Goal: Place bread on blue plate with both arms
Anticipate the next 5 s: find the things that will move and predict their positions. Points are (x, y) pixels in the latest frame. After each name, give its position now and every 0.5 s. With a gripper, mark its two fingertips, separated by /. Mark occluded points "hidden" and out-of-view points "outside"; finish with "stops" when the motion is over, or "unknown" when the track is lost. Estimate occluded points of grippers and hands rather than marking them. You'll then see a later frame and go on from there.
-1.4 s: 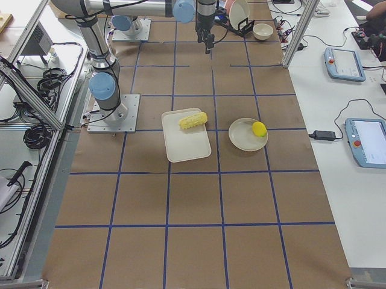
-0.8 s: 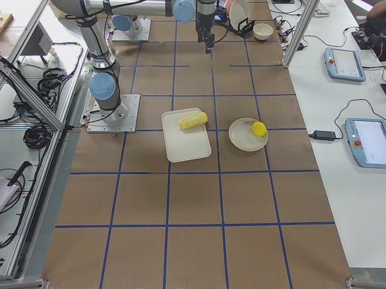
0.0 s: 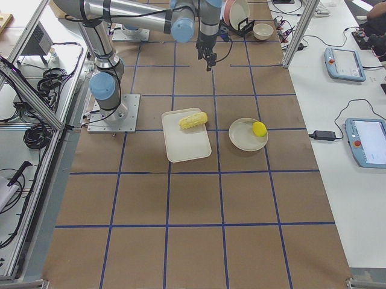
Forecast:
yellow bread: (193, 120) (193, 120) (193, 120) (192, 120) (197, 112) (201, 96) (199, 70) (197, 52) (196, 50) (196, 50) (201, 51)
blue plate: (216, 9) (216, 9) (216, 9) (216, 9) (216, 9) (216, 9) (216, 8) (214, 10) (208, 19) (205, 34) (209, 50)
robot's left gripper: outside outside outside outside/(219, 2) (218, 5)/(219, 6) (218, 5)/(218, 5) outside outside (203, 3)/(203, 3) (206, 25)/(207, 25) (212, 43)/(212, 44)
robot's right gripper: (200, 60)/(208, 71) (197, 96)/(205, 107) (194, 111)/(202, 122) (191, 115)/(198, 125) (197, 114)/(199, 117) (204, 97)/(205, 98) (202, 71)/(204, 73) (199, 50)/(200, 52) (198, 49)/(198, 50) (198, 50)/(199, 51) (200, 52)/(201, 53)

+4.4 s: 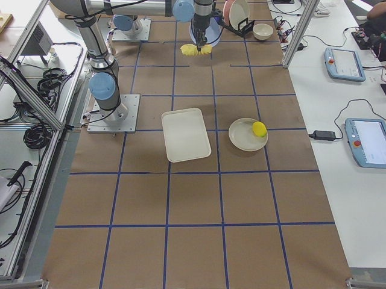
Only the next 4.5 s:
yellow bread: (196, 49) (200, 51) (205, 53) (211, 56) (217, 58) (219, 60) stops
blue plate: (205, 32) (209, 48) (212, 64) stops
robot's left gripper: (206, 22)/(206, 23) (212, 42)/(212, 42) (215, 48)/(215, 50) (217, 29)/(219, 33) (209, 3)/(210, 9) outside outside outside outside outside
robot's right gripper: (198, 50)/(198, 51) (200, 51)/(200, 53) (207, 53)/(208, 54) (220, 51)/(220, 52) (222, 57)/(223, 58) (220, 57)/(224, 62) (220, 54)/(226, 62) (217, 47)/(224, 57) (210, 43)/(216, 54) (205, 47)/(211, 58)

